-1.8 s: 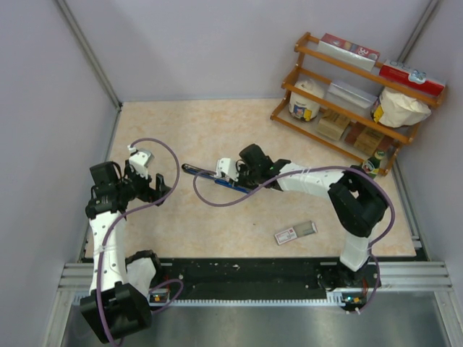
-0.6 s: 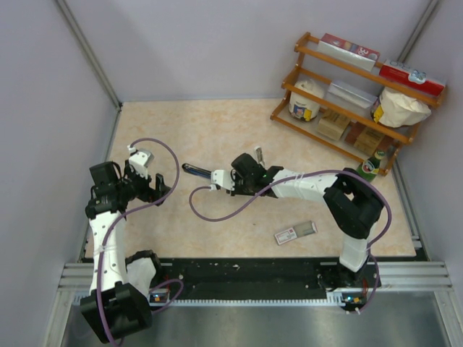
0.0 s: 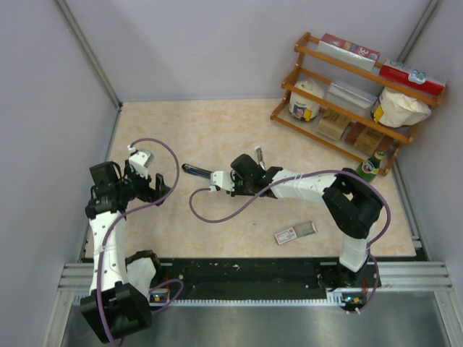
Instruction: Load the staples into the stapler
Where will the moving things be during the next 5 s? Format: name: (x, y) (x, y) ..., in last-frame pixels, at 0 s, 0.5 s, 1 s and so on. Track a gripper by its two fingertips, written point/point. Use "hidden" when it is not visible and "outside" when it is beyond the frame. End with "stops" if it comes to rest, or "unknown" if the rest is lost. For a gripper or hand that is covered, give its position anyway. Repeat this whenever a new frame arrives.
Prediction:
robot's right gripper: (242, 188)/(242, 184) (242, 186)/(242, 184) (241, 187)/(241, 184) (247, 178)/(248, 176) (236, 177)/(237, 175) (234, 178)/(235, 176) (235, 178)/(235, 176) stops

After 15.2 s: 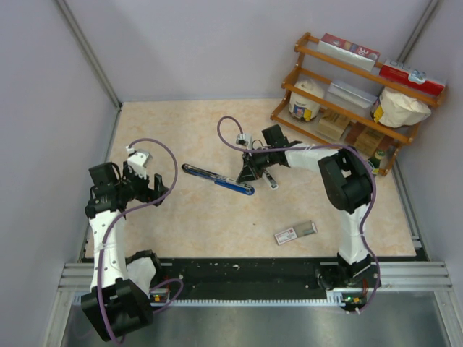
robot's left gripper: (150, 181)/(170, 190) (150, 181)/(169, 190) (150, 181)/(169, 190) (150, 181)/(169, 190) (150, 181)/(169, 190) (150, 181)/(169, 190) (150, 181)/(169, 190) (150, 181)/(169, 190) (146, 168)/(167, 175) (164, 163)/(183, 165) (171, 158)/(189, 157)
robot's right gripper: (237, 181)/(238, 180) (237, 181)/(238, 180) (238, 181)/(238, 181) (238, 182)/(238, 180) (238, 182)/(238, 180) (238, 182)/(239, 180) (240, 183)/(241, 181) (241, 181)/(243, 176) (246, 179)/(248, 173) (244, 184)/(247, 177) (245, 185)/(247, 178)

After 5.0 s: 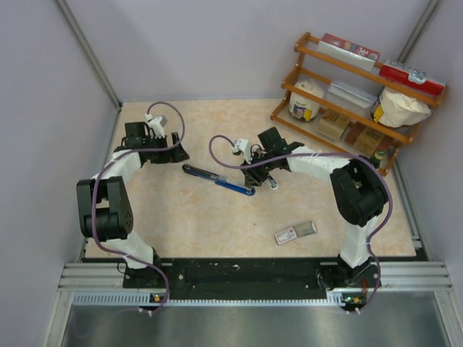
blue stapler: (218, 180) (218, 180) (217, 181) (217, 181) (218, 181) (224, 178) (227, 180) (231, 183) stops
robot's left gripper: (171, 158)/(189, 157) (175, 157)/(192, 155) (179, 159)/(196, 157) (181, 169)/(198, 166) (183, 172)/(199, 168) (192, 148)/(207, 148) (208, 149)/(217, 151) (195, 145)/(205, 148) (196, 147)/(206, 149) (227, 118)/(238, 122) (246, 128)/(257, 129)
robot's right gripper: (245, 185)/(247, 178) (245, 187)/(246, 182) (246, 189)/(247, 187) (246, 190)/(246, 188) (245, 190)/(246, 188) (245, 189)/(246, 188) (243, 188)/(243, 187) (244, 190)/(244, 186) (249, 189)/(250, 184) (267, 180)/(269, 176) (270, 183)/(273, 179)

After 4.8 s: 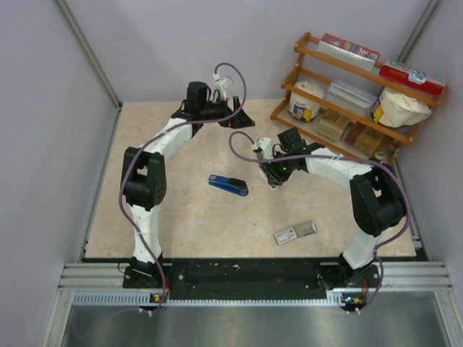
robot's left gripper: (243, 121)/(254, 123) (249, 129)/(260, 130) (254, 133)/(265, 134) (255, 135)/(266, 137) (257, 142)/(268, 142) (253, 147)/(266, 146) (250, 149)/(265, 146) (245, 148)/(262, 144) (213, 134)/(234, 134) (237, 153)/(256, 158) (216, 138)/(235, 140)

